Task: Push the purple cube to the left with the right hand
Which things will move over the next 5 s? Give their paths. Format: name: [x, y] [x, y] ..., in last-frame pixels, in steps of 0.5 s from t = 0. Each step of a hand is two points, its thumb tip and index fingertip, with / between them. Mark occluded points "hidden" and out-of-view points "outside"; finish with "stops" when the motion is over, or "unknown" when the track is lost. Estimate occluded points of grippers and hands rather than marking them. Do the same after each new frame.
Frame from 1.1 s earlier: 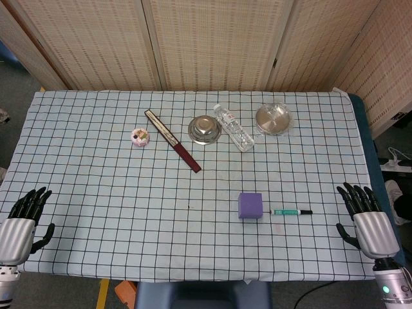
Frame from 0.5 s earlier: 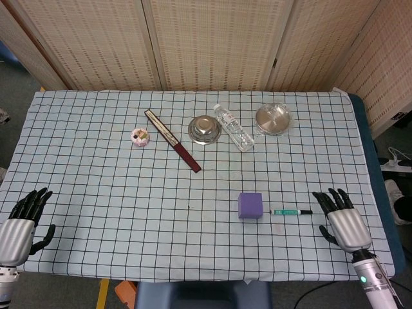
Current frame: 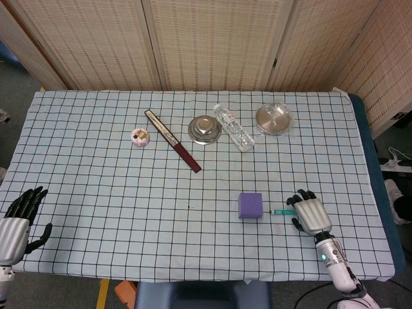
purple cube: [250, 205] [250, 205] [250, 205] [250, 205] [250, 205] [249, 206] [238, 207] [209, 209] [181, 208] [158, 205] [141, 208]
green marker with black cap: [291, 212] [292, 212] [294, 215] [295, 218] [300, 213] [293, 205] [271, 206] [242, 206] [212, 204] [189, 200] [171, 200]
right robot hand: [294, 219]/[287, 203] [288, 219]/[283, 207] [286, 220]/[283, 212] [287, 221]/[284, 214] [292, 216]/[290, 208] [284, 208]/[282, 201] [261, 209]/[258, 202] [233, 211]/[229, 203] [204, 211]/[198, 202] [179, 208]/[174, 198] [160, 208]/[155, 199]

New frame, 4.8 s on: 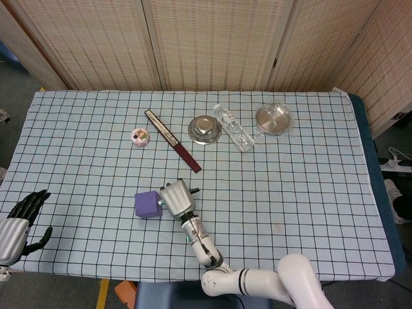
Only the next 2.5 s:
purple cube: [149, 205] [131, 211] stops
green marker with black cap: [179, 196] [162, 204] [170, 202] [236, 187] [278, 211] [279, 209]
left robot hand: [51, 227]/[50, 193] [50, 227]/[50, 192] [50, 227]/[50, 193] [54, 229]/[55, 194] [57, 228]/[59, 194] [54, 227]/[55, 193]
right robot hand: [167, 205]/[163, 195] [151, 211]/[146, 202] [159, 209]/[154, 200] [227, 193]/[221, 182] [269, 214]/[264, 200] [288, 219]/[278, 185]

